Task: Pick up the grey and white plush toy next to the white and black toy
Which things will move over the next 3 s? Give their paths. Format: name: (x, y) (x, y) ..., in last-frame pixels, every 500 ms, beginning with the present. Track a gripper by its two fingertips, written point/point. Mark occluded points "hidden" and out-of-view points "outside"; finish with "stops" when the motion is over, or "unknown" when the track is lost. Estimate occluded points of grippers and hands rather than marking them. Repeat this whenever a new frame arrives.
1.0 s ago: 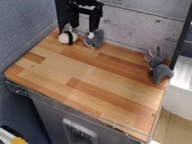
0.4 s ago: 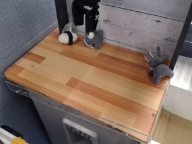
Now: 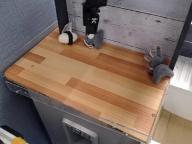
black robot gripper: (88, 26)/(91, 34) (91, 38)/(93, 47) (91, 46)/(97, 54) (91, 46)/(96, 54) (91, 42)/(91, 51) (91, 42)/(90, 50) (92, 42)/(88, 49)

